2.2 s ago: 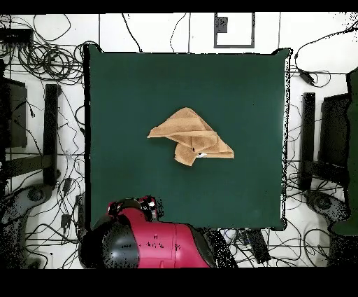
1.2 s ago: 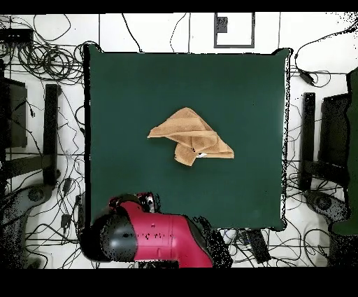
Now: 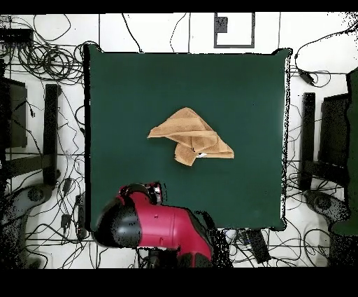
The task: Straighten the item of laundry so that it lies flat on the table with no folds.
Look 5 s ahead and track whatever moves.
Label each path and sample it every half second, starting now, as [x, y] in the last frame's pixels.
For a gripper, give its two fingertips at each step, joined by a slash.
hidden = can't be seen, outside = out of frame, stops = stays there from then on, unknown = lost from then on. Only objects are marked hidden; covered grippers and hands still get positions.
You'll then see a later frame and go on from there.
gripper: [144, 182]/[156, 181] [157, 176]/[169, 176] [160, 174]/[172, 174] [160, 174]/[172, 174] [164, 173]/[176, 173] [167, 173]/[178, 173] [168, 162]/[181, 162] [178, 137]/[190, 138] [185, 124]/[198, 124] [187, 117]/[199, 117] [186, 112]/[198, 112]

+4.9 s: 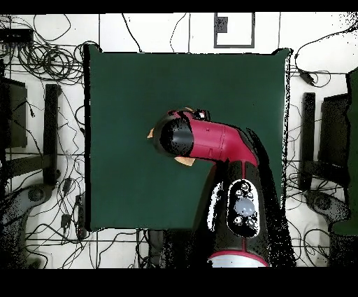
gripper: [186, 111]/[198, 111] [185, 117]/[197, 117] [186, 124]/[197, 123] [185, 130]/[195, 129] [186, 131]/[197, 131] [188, 133]/[199, 133] [189, 137]/[200, 137] [188, 138]/[198, 140] [193, 139]/[203, 141] [205, 125]/[216, 128] [203, 112]/[214, 116]

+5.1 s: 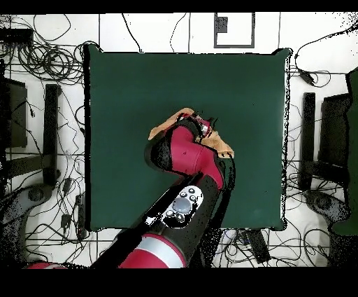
gripper: [201, 111]/[212, 115] [192, 114]/[202, 118] [193, 127]/[203, 131] [197, 133]/[207, 137] [200, 133]/[210, 137] [203, 132]/[212, 137] [205, 133]/[214, 138] [207, 136]/[216, 141] [206, 133]/[215, 139] [208, 136]/[213, 139] [209, 137]/[209, 137]

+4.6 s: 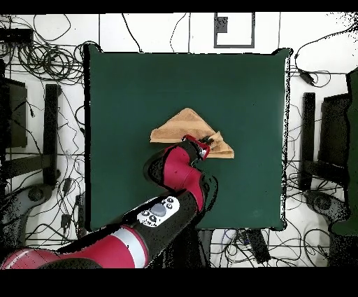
tan towel: [192, 137] [191, 137] [190, 136] [190, 137] [189, 139] [184, 151] [179, 158] [178, 163] [185, 172] [191, 183] [192, 193]
gripper: [208, 136]/[213, 139] [209, 137]/[209, 137] [204, 136]/[204, 136] [205, 137]/[205, 137] [199, 139]/[199, 139] [182, 151]/[182, 151] [168, 163]/[168, 163] [171, 176]/[171, 176] [192, 190]/[192, 190] [204, 208]/[204, 208] [199, 224]/[199, 224]

